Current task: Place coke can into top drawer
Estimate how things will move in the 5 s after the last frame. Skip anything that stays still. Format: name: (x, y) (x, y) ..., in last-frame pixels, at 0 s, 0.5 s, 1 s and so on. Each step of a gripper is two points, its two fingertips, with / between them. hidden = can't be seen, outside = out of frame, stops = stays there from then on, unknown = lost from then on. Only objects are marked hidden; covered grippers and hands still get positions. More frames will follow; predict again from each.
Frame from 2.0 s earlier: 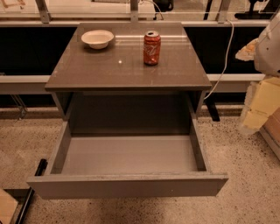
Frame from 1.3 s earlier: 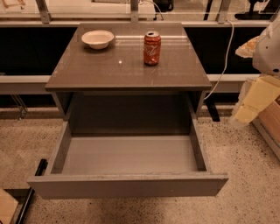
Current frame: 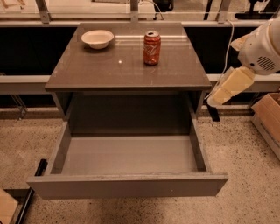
red coke can: (152, 48) (152, 48) (152, 48) (152, 48) (152, 48) (152, 48) (151, 47) (154, 44) (161, 40) (174, 34) (175, 42)
robot gripper with yellow fingers: (211, 103)/(231, 44) (190, 90)/(216, 39) (178, 80)/(207, 32) (168, 71)/(197, 29) (152, 65)/(180, 33) (145, 59)/(169, 35) (140, 52)/(154, 35) (145, 47)/(152, 38) (152, 43)/(158, 35) (162, 38)/(169, 29) (161, 47)/(169, 37)

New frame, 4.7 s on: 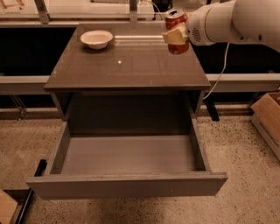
red coke can: (177, 31) (173, 47) (169, 63) (161, 87) (155, 109) (150, 123) (145, 131) (140, 136) (138, 140) (137, 142) (137, 147)
robot gripper with yellow fingers: (164, 37)/(172, 27) (160, 53)/(168, 42) (156, 68)/(164, 57) (148, 92)/(156, 79) (144, 115)/(151, 101) (140, 129)/(147, 115) (136, 137)/(143, 123) (132, 143)/(138, 128) (130, 146)/(136, 132) (129, 149)/(135, 134) (127, 157)/(140, 129)

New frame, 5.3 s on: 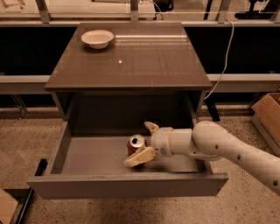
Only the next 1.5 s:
robot gripper with yellow fingers: (126, 164)/(146, 123) (131, 163)/(149, 122) (140, 160)/(154, 116) (151, 154)/(160, 107)

